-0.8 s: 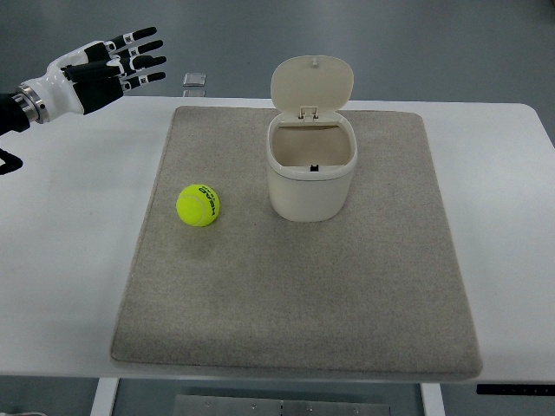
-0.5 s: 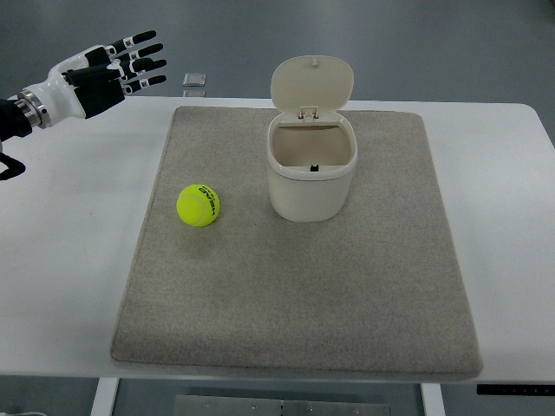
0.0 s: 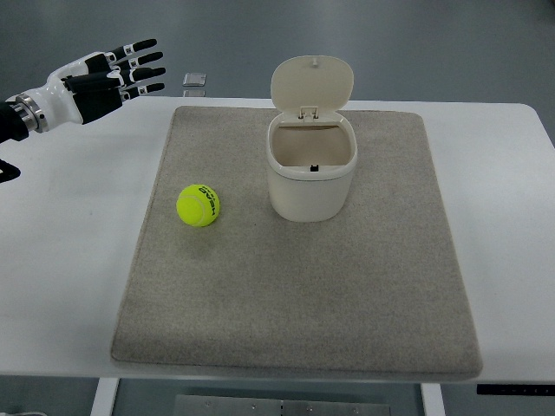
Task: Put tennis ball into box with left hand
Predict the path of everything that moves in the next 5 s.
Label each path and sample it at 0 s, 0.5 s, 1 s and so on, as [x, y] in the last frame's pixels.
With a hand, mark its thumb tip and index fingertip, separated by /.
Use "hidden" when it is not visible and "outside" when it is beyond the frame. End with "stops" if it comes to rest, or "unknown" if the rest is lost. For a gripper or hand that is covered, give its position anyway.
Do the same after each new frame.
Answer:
yellow tennis ball: [198, 205] [198, 205] [198, 205] [198, 205] [196, 206] [198, 191] [210, 157] [241, 140] [280, 136] [306, 134] [311, 158]
white and black robot left hand: [154, 73]/[156, 42] [160, 127]/[169, 66] [168, 164]/[193, 107] [176, 201]/[217, 149] [182, 228]/[229, 189] [188, 211]/[224, 184] [196, 175]/[238, 148] [223, 157]/[270, 131] [261, 152]/[310, 128] [287, 149]/[338, 125] [290, 153]/[347, 122]

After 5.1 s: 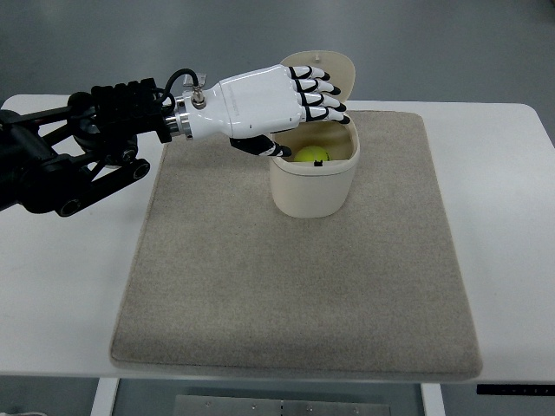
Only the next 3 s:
yellow tennis ball: [311, 162] [305, 162] [298, 162] stops
white and black robot left hand: [290, 153]/[349, 121] [247, 140]/[288, 81] [203, 127]/[227, 40] [191, 103]/[196, 25] [185, 77]/[172, 17] [149, 84]/[156, 35] [114, 91]/[140, 53]

